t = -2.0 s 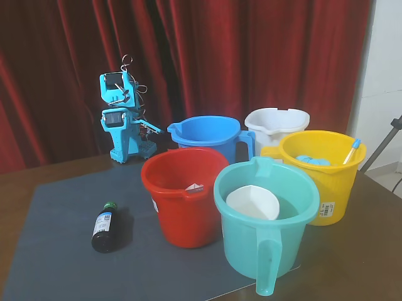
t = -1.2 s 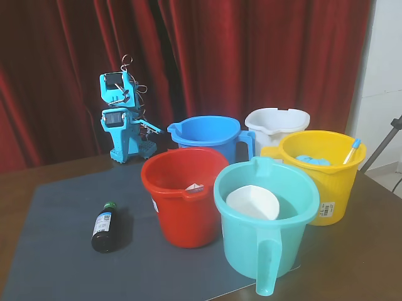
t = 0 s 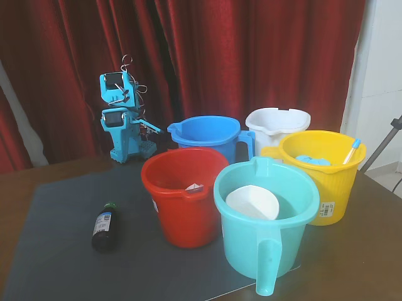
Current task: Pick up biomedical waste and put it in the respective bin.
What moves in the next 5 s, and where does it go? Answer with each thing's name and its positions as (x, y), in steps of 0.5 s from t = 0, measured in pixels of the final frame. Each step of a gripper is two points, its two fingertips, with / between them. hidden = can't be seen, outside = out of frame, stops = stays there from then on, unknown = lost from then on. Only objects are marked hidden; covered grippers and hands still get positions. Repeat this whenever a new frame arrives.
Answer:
gripper: (125, 162)/(125, 162) (115, 145)/(115, 145) (107, 124)/(107, 124) (98, 141)/(98, 140) (96, 199)/(95, 199) (91, 181)/(91, 181) (96, 180)/(55, 187) (113, 201)/(72, 209) (116, 211)/(59, 224) (119, 231)/(62, 246) (119, 235)/(74, 245)

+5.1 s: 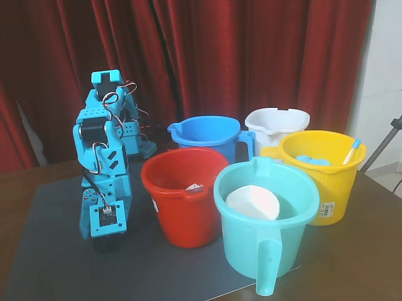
dark medicine bottle with green cap: (104, 228) (107, 229) (96, 223) (85, 181) (162, 117) (202, 90) (204, 89) (210, 89) (209, 92) (207, 93) hidden
gripper: (120, 237)/(88, 244) (121, 245)/(104, 248) (109, 244)/(91, 248) (95, 182)/(77, 185) (183, 112)/(168, 116) (206, 89)/(193, 94) (217, 87)/(207, 92) (225, 87)/(216, 92) (224, 92)/(215, 97) (222, 93)/(212, 98) (222, 93)/(206, 101)

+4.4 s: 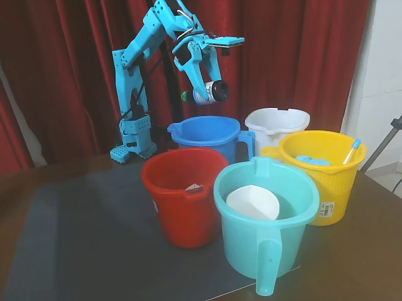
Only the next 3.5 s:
gripper: (222, 93)/(212, 98) (222, 93)/(206, 101) (179, 79)/(178, 79) (93, 75)/(93, 75) (111, 154)/(111, 154) (133, 161)/(133, 161) stops

